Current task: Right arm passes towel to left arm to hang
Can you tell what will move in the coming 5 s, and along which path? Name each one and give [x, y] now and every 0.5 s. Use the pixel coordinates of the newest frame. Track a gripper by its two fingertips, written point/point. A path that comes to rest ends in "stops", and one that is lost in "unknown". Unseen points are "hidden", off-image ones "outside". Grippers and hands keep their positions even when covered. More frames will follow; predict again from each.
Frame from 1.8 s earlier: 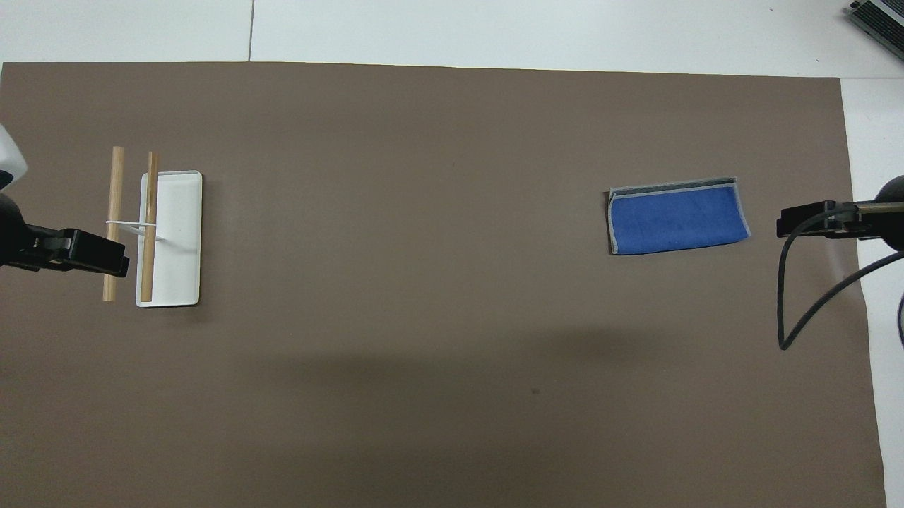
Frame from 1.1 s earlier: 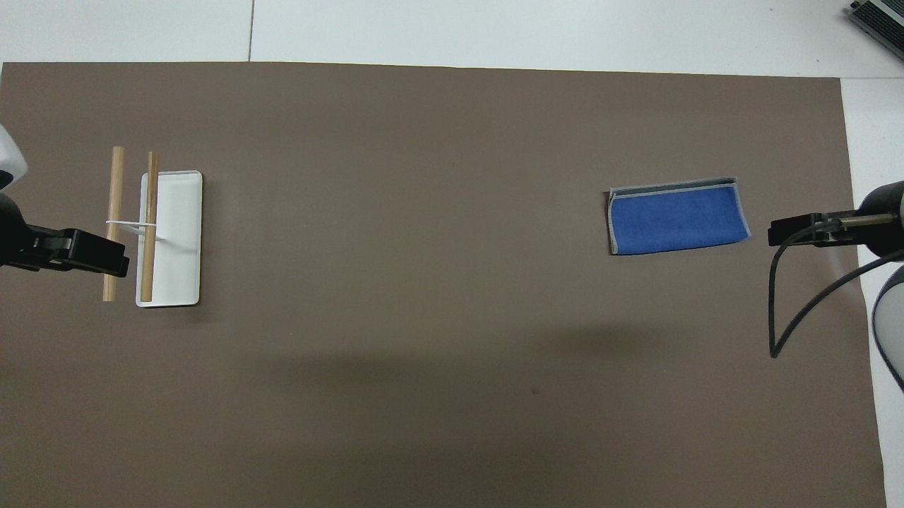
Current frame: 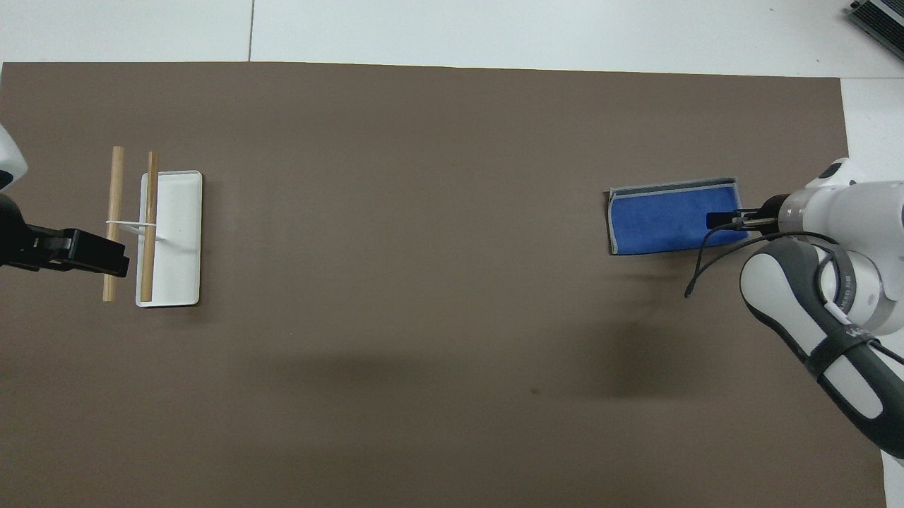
blue folded towel: [678, 217] [678, 217] [683, 216] [693, 217] [690, 230] [575, 276] [464, 290] [452, 288] [455, 283] [444, 287] [436, 281]
robot's left gripper: [117, 266]/[35, 261] [117, 266]/[35, 261] [117, 266]/[35, 261] [117, 266]/[35, 261] [117, 266]/[35, 261] [117, 266]/[35, 261] [117, 266]/[35, 261] [124, 267]/[43, 261] [206, 239]/[136, 271] [281, 195]/[244, 265] [352, 192]/[339, 266]
robot's right gripper: [761, 218]/[711, 220] [758, 224]/[711, 223] [757, 228]/[711, 227] [742, 226]/[730, 225] [761, 213]/[758, 213] [606, 263]/[602, 261] [486, 286]/[483, 283] [488, 271]/[487, 267] [488, 271]/[486, 267] [480, 274]/[478, 271] [465, 263]/[463, 259]

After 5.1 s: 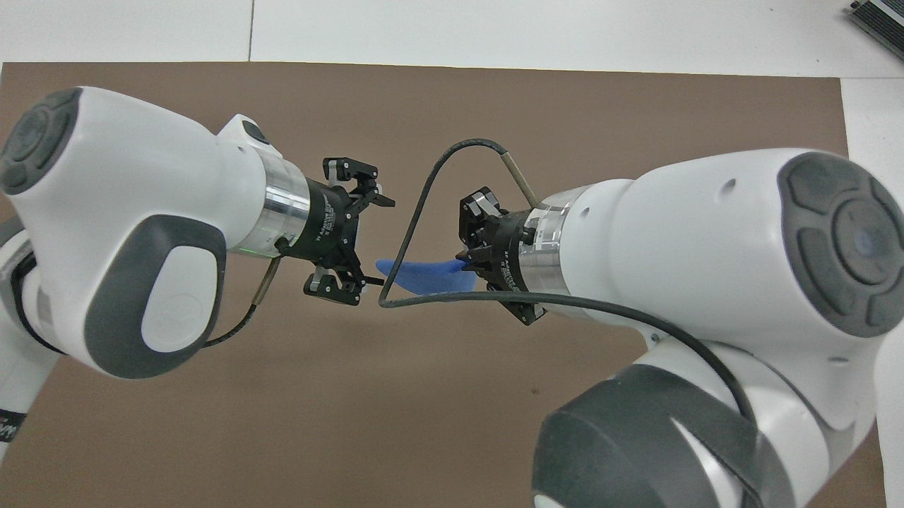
blue folded towel: [434, 278] [436, 273] [438, 270] [429, 256] [400, 235] [347, 215] [280, 213] [201, 213] [132, 208] [120, 217] [126, 234]
robot's left gripper: [380, 201]/[369, 273] [429, 221]/[424, 293] [437, 242]/[437, 280] [422, 250]/[422, 252] [380, 225]/[380, 227] [324, 199]/[324, 201] [262, 195]/[262, 197] [168, 197]/[168, 199] [104, 191]/[104, 193] [93, 200]/[93, 202] [102, 217]/[102, 219]
robot's right gripper: [466, 260]/[464, 256] [468, 253]/[466, 249] [469, 252]/[467, 249] [469, 252]/[467, 249] [476, 258]/[462, 232] [551, 243]/[490, 198] [667, 177]/[602, 176] [773, 177]/[709, 202] [899, 221]/[815, 251] [883, 260]/[799, 262] [857, 228]/[777, 228]

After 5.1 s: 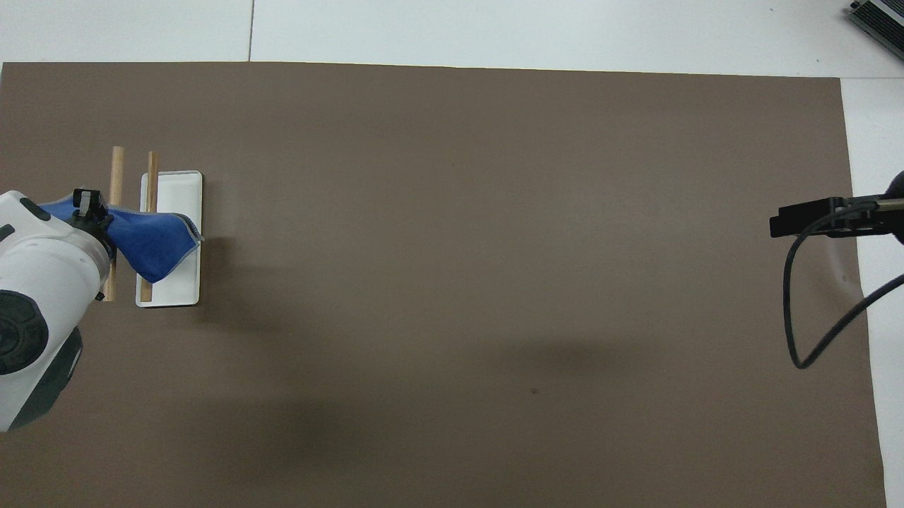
blue folded towel: [127, 237] [130, 240] [131, 241] [136, 243] [153, 250] stops
robot's left gripper: [102, 217]/[102, 220] [94, 205]/[97, 244] [88, 201]/[94, 252] [56, 187]/[66, 248] [6, 163]/[25, 230] [37, 160]/[33, 229] [109, 158]/[61, 213] [152, 188]/[82, 210] [116, 248]/[37, 248] [100, 257]/[20, 256] [83, 255]/[2, 253]

